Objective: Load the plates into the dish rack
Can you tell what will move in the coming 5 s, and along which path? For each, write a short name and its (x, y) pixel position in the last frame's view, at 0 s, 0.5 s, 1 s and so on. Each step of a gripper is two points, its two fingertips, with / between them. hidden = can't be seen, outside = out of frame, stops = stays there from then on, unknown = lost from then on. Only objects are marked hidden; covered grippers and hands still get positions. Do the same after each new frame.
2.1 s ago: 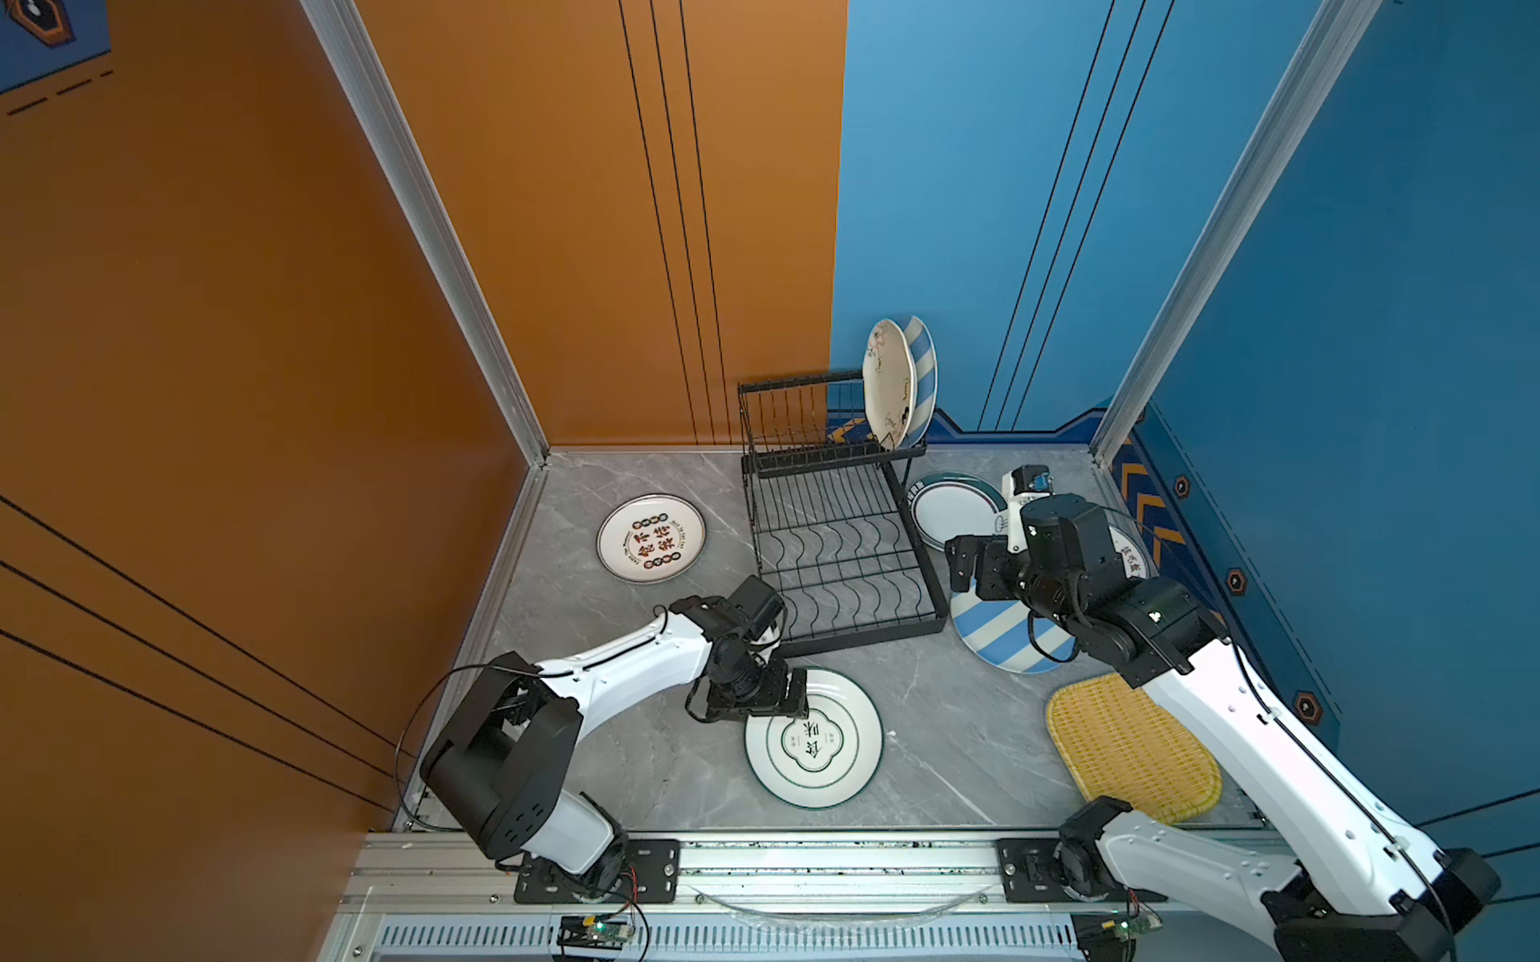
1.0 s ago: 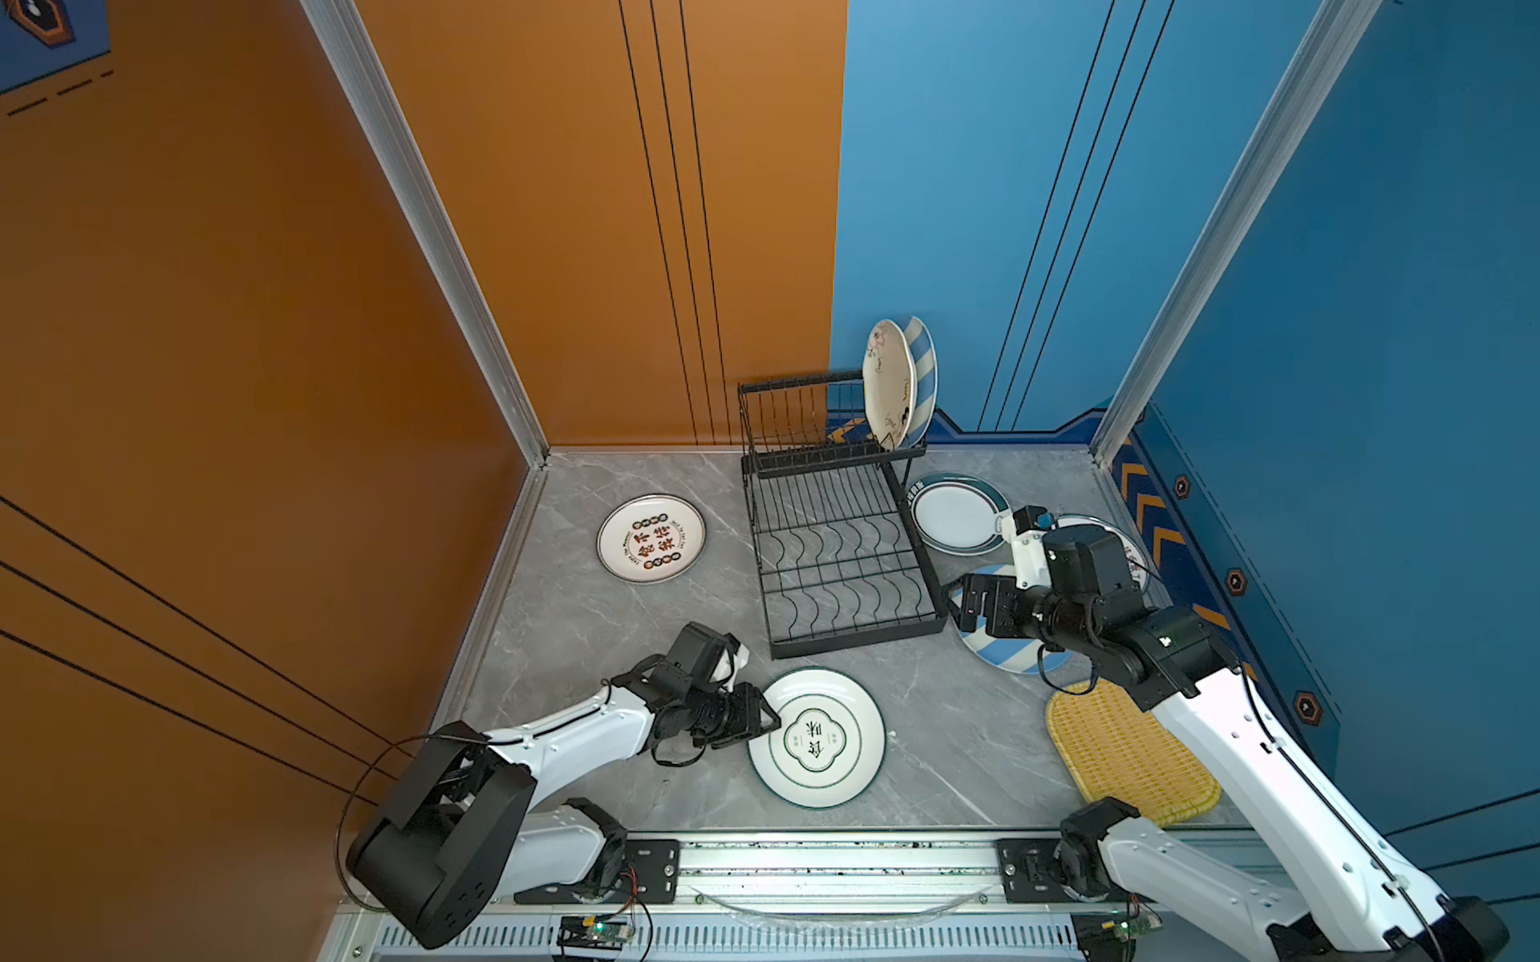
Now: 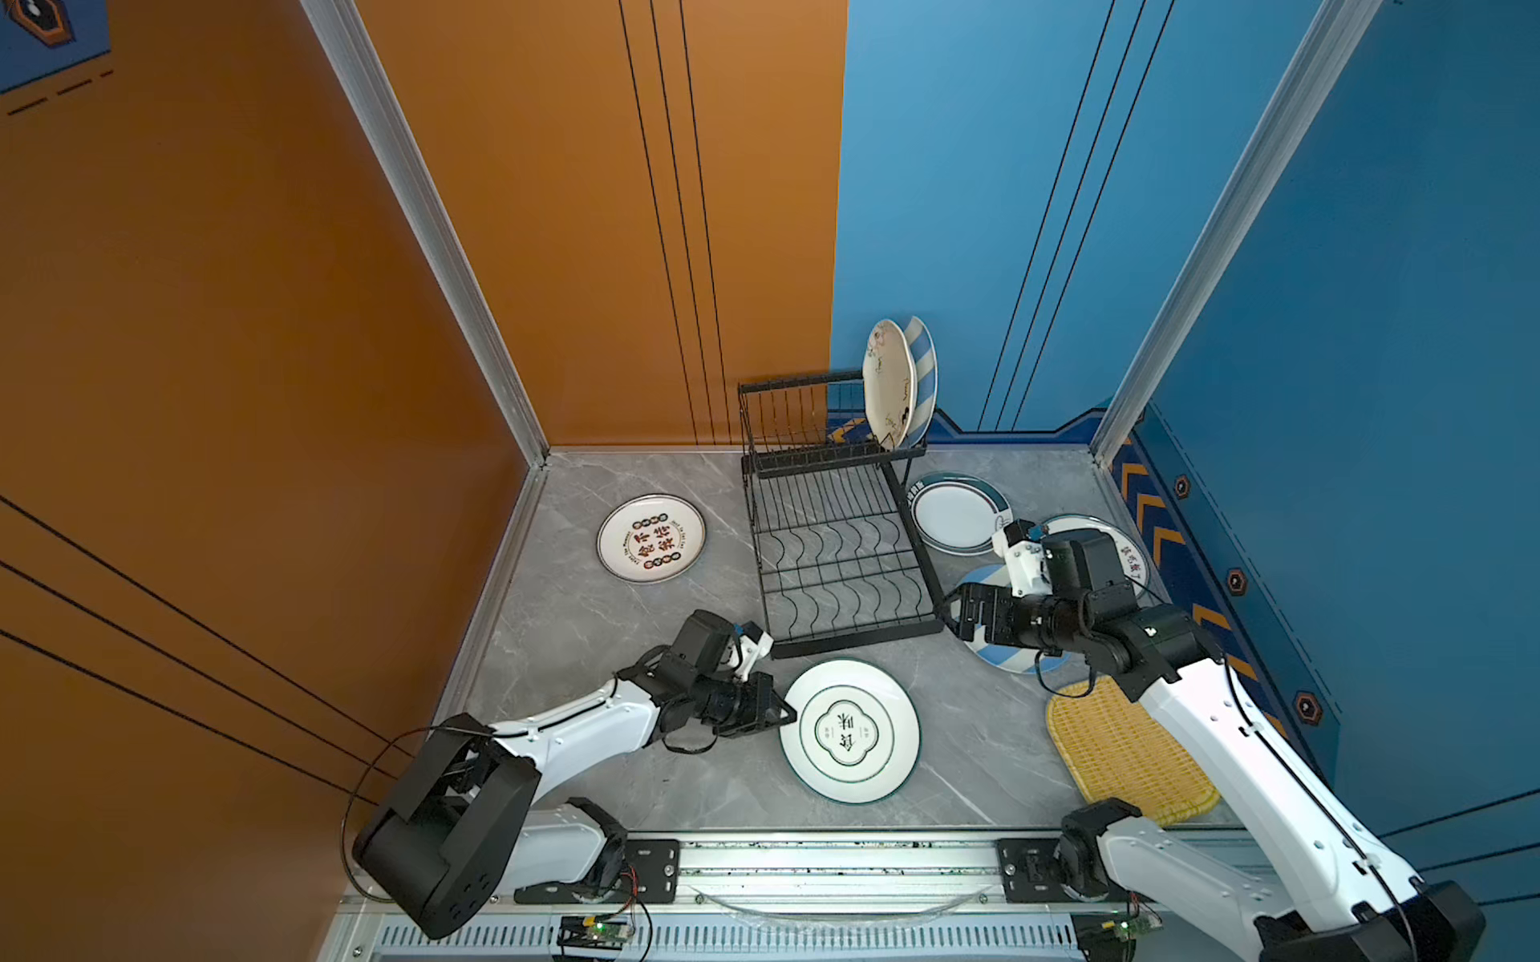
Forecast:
white plate with black characters: (849, 731) (864, 659) (857, 640) (852, 631) (854, 592) (866, 507) (878, 423) (874, 370) (857, 366) stops
robot's left gripper: (793, 719)/(796, 718) (803, 651)/(806, 650) (798, 632)/(800, 631) (795, 621)/(797, 620) (770, 622)/(797, 611) (732, 626)/(778, 614) (719, 624)/(769, 611) stops
robot's right gripper: (935, 609)/(988, 616) (909, 618)/(946, 627) (890, 614)/(904, 622) (882, 617)/(885, 619) (888, 600)/(890, 601) (927, 493)/(931, 493) (924, 398)/(930, 398) (902, 361)/(907, 360) (883, 364)/(888, 363) stops

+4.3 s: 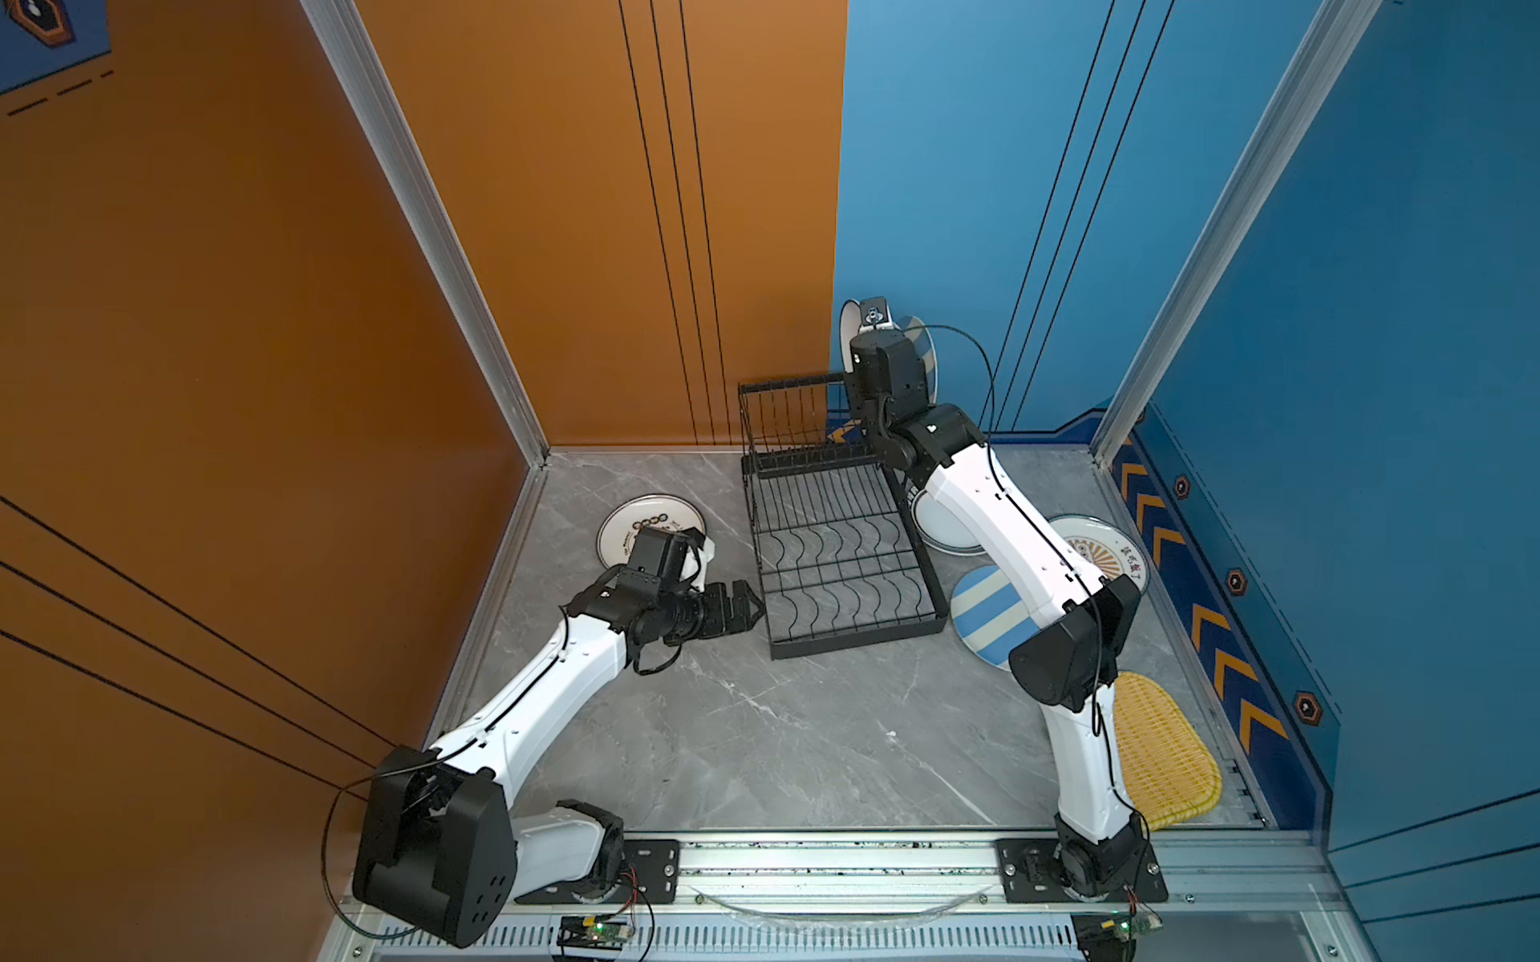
robot's left gripper: (711, 621)/(763, 609) (710, 621)/(762, 610) (709, 621)/(762, 609) (707, 622)/(759, 611) (703, 624)/(756, 613) (678, 621)/(731, 603) (631, 614)/(667, 584) (628, 604)/(648, 578) (629, 583)/(643, 563) (631, 580)/(641, 562) (633, 566)/(635, 562)
robot's right gripper: (886, 362)/(890, 361) (891, 363)/(896, 362) (888, 375)/(893, 374) (885, 383)/(895, 381) (887, 371)/(911, 367) (890, 388)/(931, 383) (907, 430)/(963, 428) (933, 459)/(990, 461) (955, 460)/(1011, 465) stops

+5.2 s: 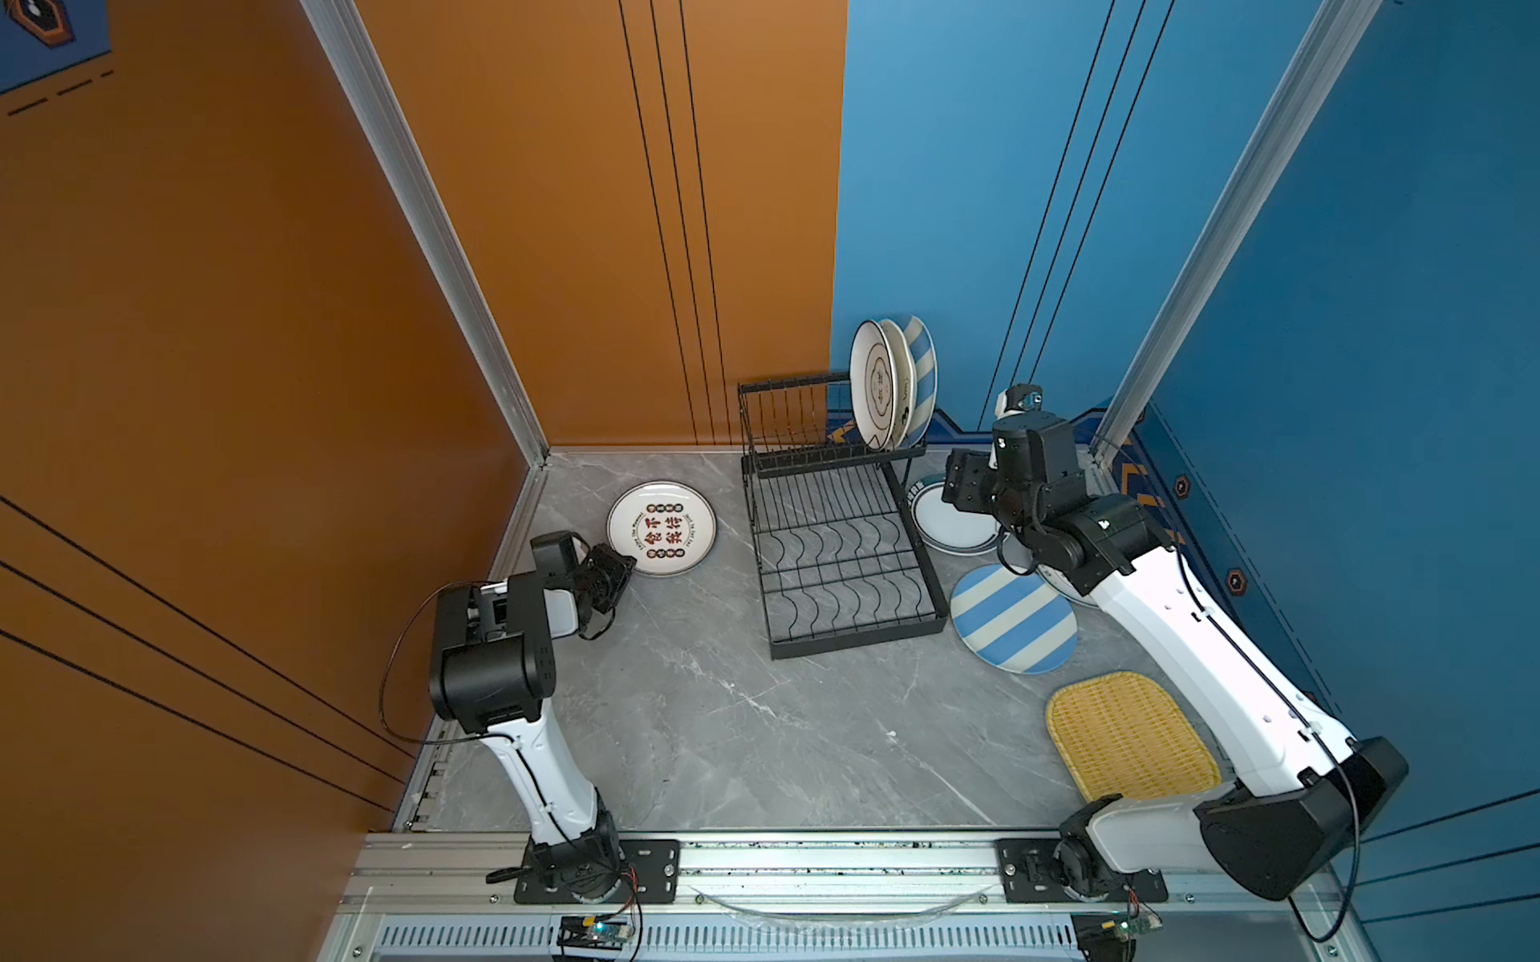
white plate with red characters: (662, 527) (662, 537) (662, 546) (699, 562) (768, 589) (793, 583) (796, 580) (805, 563) (848, 477) (870, 390) (862, 372)
robot's left gripper: (631, 562)/(633, 559) (622, 573)/(623, 570) (625, 585)/(626, 581) (657, 594)/(658, 591) (719, 612)/(721, 609) (739, 601)/(740, 599) (743, 598)/(744, 596) (733, 598)/(749, 578) (691, 593)/(724, 567) stops
robot's right gripper: (949, 462)/(1004, 468) (935, 477)/(992, 485) (919, 504)/(973, 514) (881, 528)/(928, 537) (834, 552)/(869, 560) (819, 575)/(837, 581) (826, 577)/(830, 579) (833, 570)/(836, 571) (877, 493)/(881, 494) (903, 386)/(909, 386) (885, 372)/(891, 371)

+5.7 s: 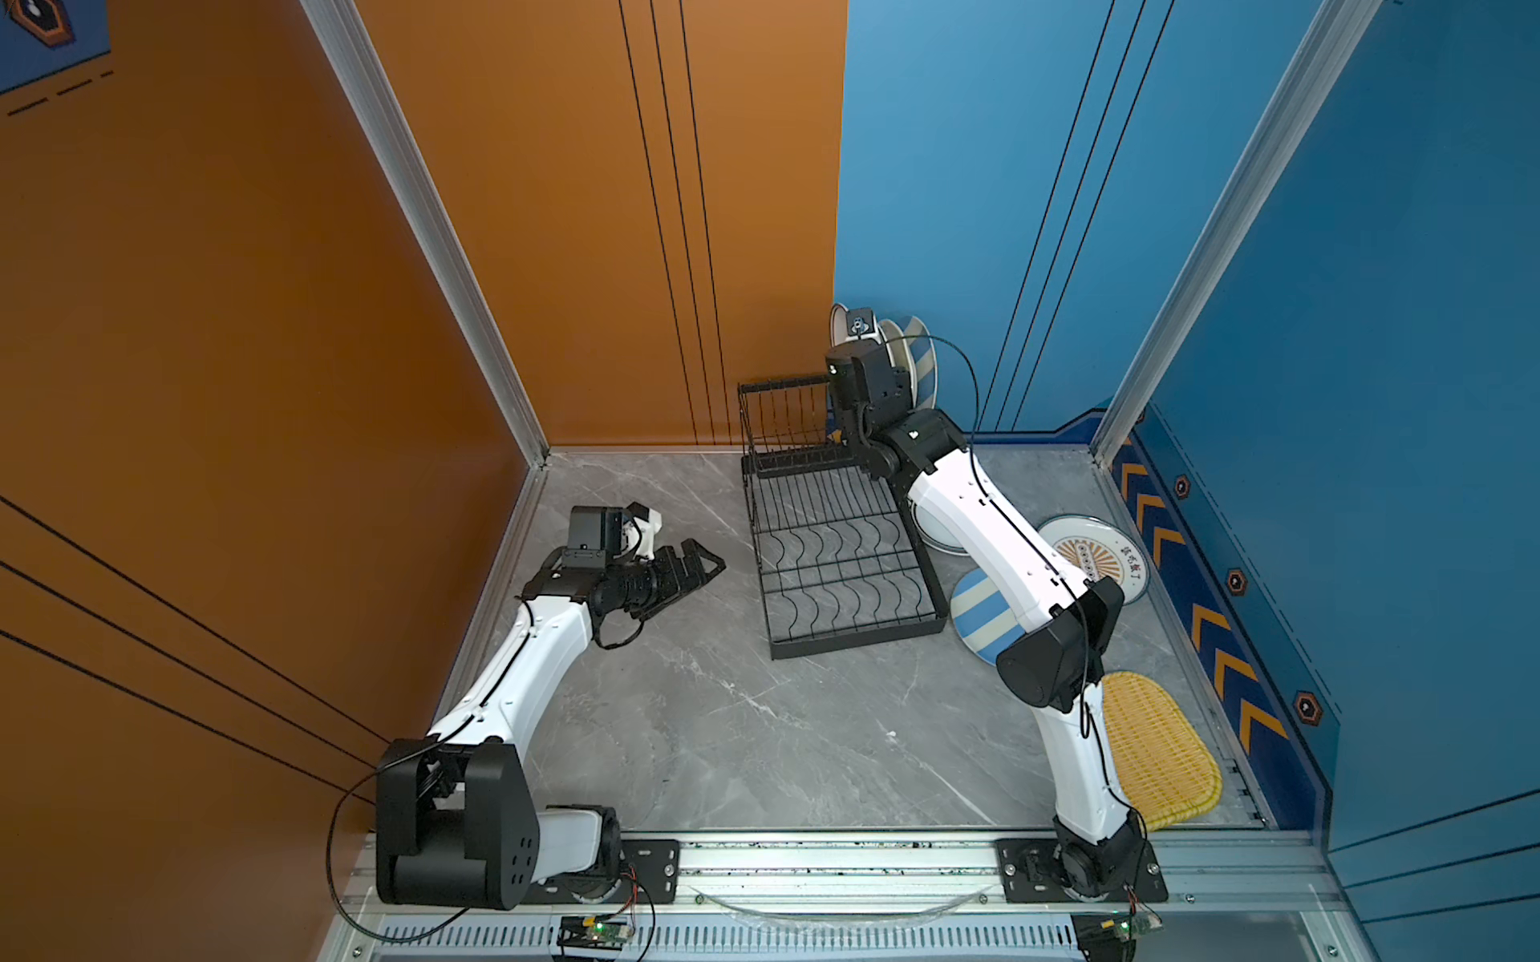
robot's left gripper: (683, 590)/(724, 565) (683, 591)/(725, 566) (682, 591)/(724, 566) (682, 593)/(724, 568) (682, 595)/(724, 569) (684, 594)/(726, 570) (698, 601)/(742, 580) (708, 608)/(752, 589) stops
robot's right gripper: (874, 374)/(879, 373) (878, 373)/(883, 373) (878, 384)/(883, 384) (876, 386)/(885, 385) (863, 388)/(885, 386) (881, 400)/(922, 399) (959, 488)/(1008, 495) (1077, 584)/(1136, 615) (1158, 655)/(1215, 713) (1175, 677)/(1224, 739) (1176, 690)/(1223, 751)

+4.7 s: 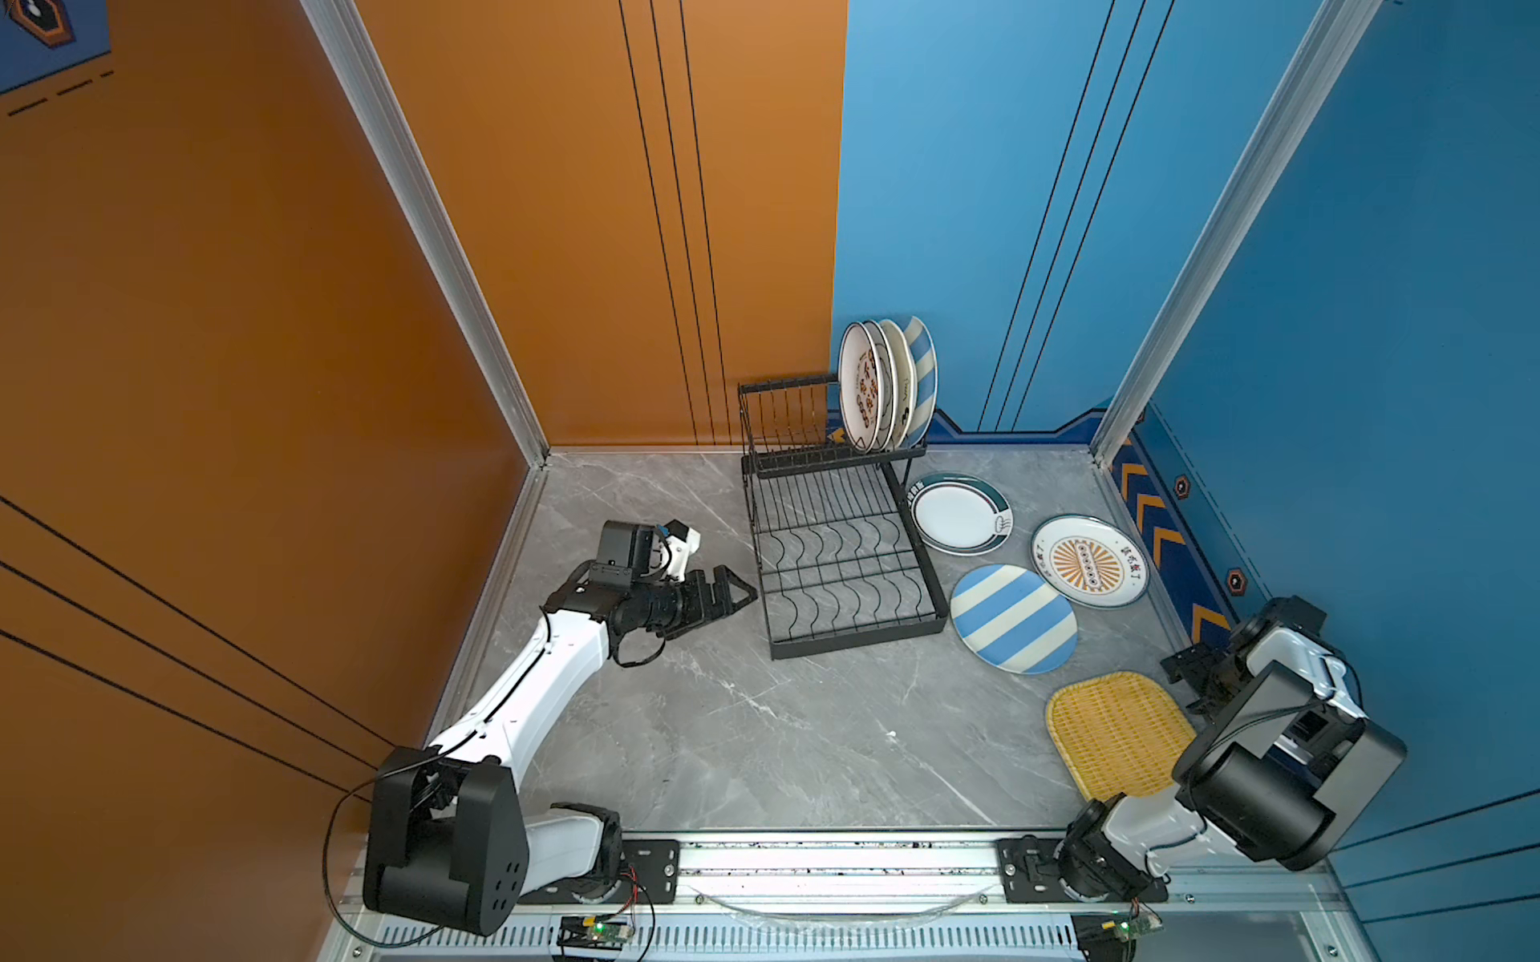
yellow woven square plate: (1133, 748) (1131, 748) (1118, 750) (1094, 753) (1073, 753) (1057, 752) (1041, 750) (986, 750) (948, 741) (942, 738) (922, 738)
robot's left gripper: (714, 613)/(756, 595) (714, 618)/(756, 599) (713, 619)/(756, 600) (713, 621)/(755, 603) (710, 627)/(753, 609) (710, 629)/(753, 612) (709, 633)/(751, 616) (710, 635)/(753, 619) (723, 642)/(766, 628) (743, 656)/(787, 647) (753, 688)/(798, 681)
robot's right gripper: (1175, 684)/(1222, 745) (1170, 691)/(1217, 752) (1156, 690)/(1199, 751) (1121, 688)/(1162, 749) (1111, 679)/(1152, 740) (1118, 689)/(1154, 753) (1072, 682)/(1112, 742) (1023, 691)/(1059, 753) (979, 688)/(1017, 747) (955, 693)/(1011, 729) (933, 703)/(990, 729)

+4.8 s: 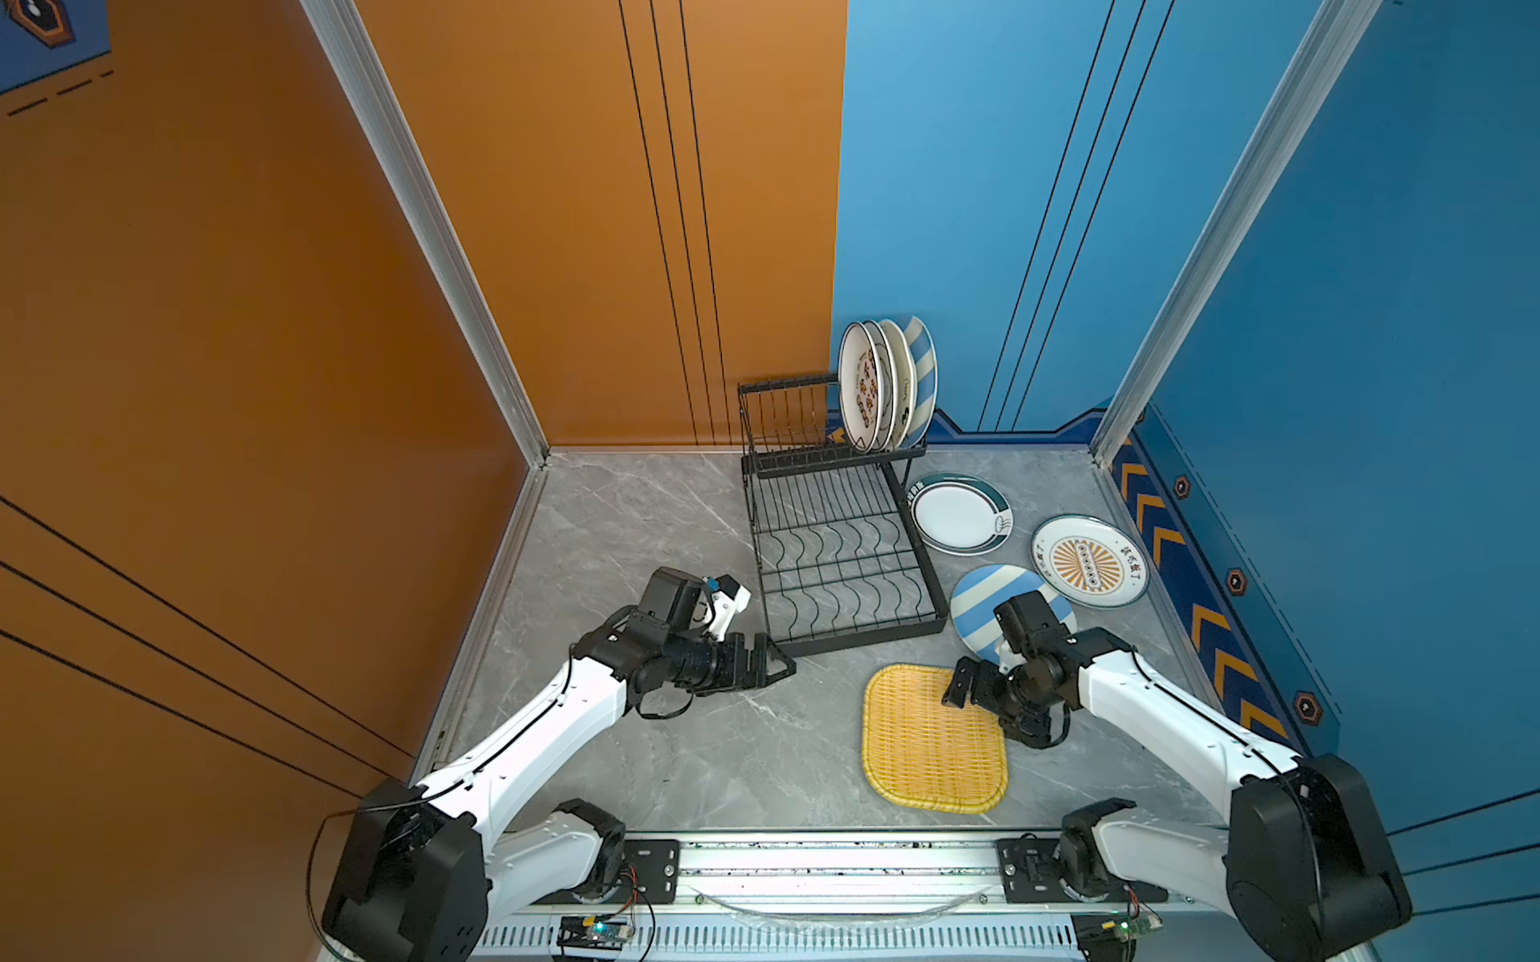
yellow woven square plate: (934, 738) (900, 736) (883, 737) (869, 738) (871, 737) (875, 737) (883, 741) (880, 744) (889, 735) (916, 660) (927, 525)
robot's left gripper: (750, 676)/(794, 669) (762, 706)/(810, 701) (778, 728)/(825, 723) (791, 737)/(828, 730) (805, 735)/(837, 728) (814, 730)/(842, 724) (821, 729)/(848, 723) (818, 729)/(847, 723) (800, 720)/(845, 709) (765, 682)/(811, 663) (754, 652)/(798, 633)
robot's right gripper: (944, 703)/(1002, 733) (903, 699)/(959, 719) (876, 702)/(930, 721) (901, 708)/(951, 728) (894, 715)/(936, 733) (884, 712)/(919, 729) (891, 729)/(913, 740) (903, 732)/(910, 736) (915, 731)/(918, 733) (949, 656)/(954, 657) (958, 520)/(963, 521)

